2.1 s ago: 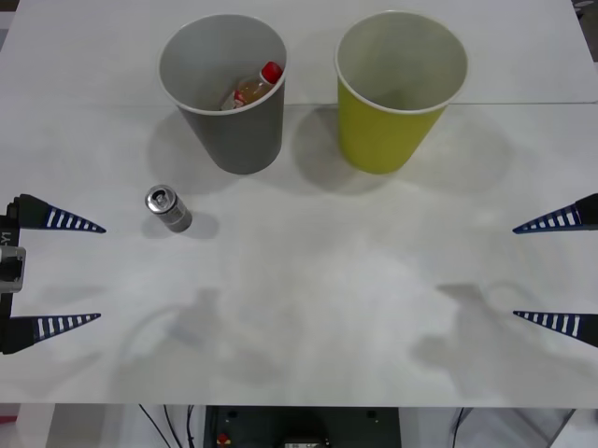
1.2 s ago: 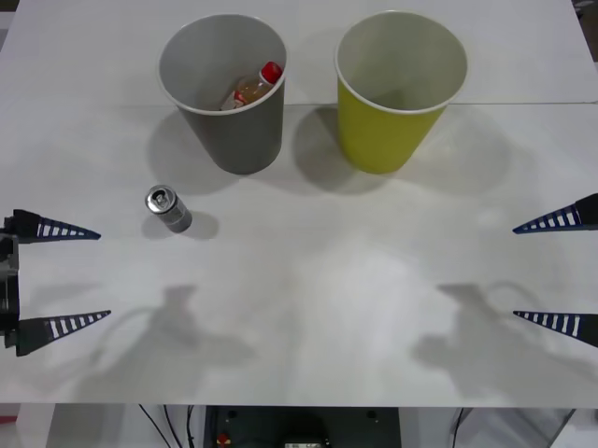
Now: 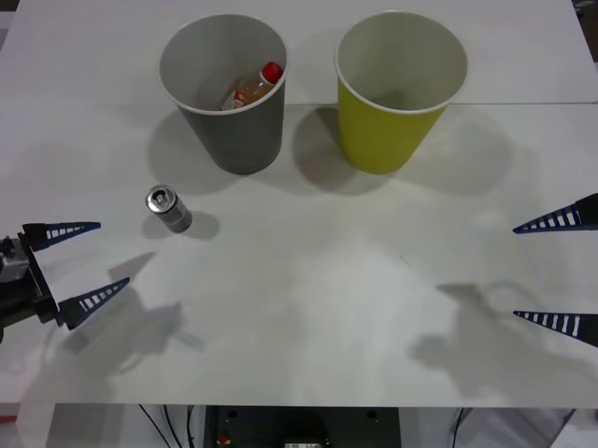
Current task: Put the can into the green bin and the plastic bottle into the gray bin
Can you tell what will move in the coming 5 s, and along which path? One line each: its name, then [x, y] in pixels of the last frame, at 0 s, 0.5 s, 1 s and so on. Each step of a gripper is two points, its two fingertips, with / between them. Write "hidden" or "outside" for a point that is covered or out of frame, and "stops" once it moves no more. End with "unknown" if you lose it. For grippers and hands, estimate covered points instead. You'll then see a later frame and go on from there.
silver and black soda can: [169, 208] [169, 208] [169, 208] [169, 208] [169, 208] [169, 209] [169, 209] [172, 208] [169, 216] [154, 227] [142, 229]
robot's left gripper: [125, 281]/[98, 231] [140, 264]/[107, 223] [158, 249]/[124, 212] [181, 238]/[146, 203] [188, 227]/[153, 193] [201, 222]/[165, 189] [203, 214]/[172, 186] [190, 203]/[185, 199] [187, 212]/[184, 209] [171, 225]/[168, 221] [161, 231]/[159, 227]

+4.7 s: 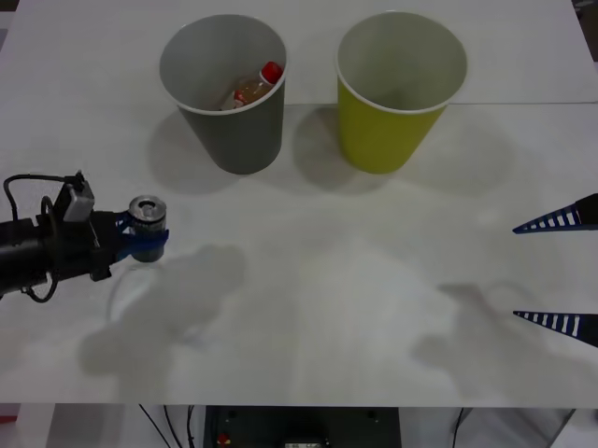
silver and black soda can: [148, 229] [139, 228] [153, 203] [180, 155] [231, 95] [297, 30] [349, 12] [396, 11] [413, 43] [393, 96] [387, 119]
robot's left gripper: [166, 227]/[164, 223] [159, 232]/[157, 228] [173, 207]/[171, 202] [196, 161]/[193, 156] [245, 97]/[242, 93] [309, 27]/[306, 23] [363, 4]/[359, 0] outside [434, 16]/[429, 12] [440, 30]/outside [364, 14]/outside

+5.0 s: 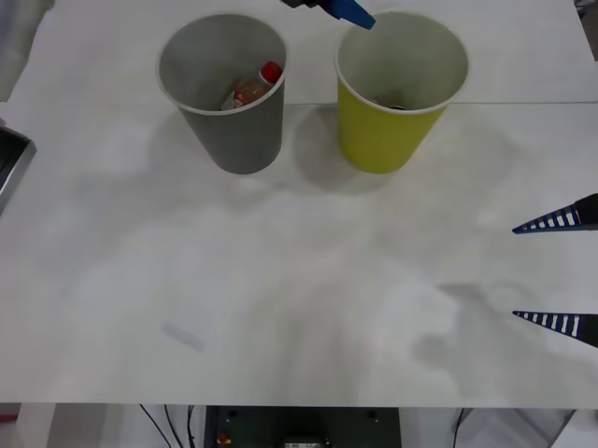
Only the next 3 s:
robot's left gripper: [364, 14]/outside [267, 42]/outside [156, 114]/[148, 52] [86, 195]/[88, 120] [66, 256]/[72, 178] [59, 298]/[66, 219] [62, 315]/[72, 237]

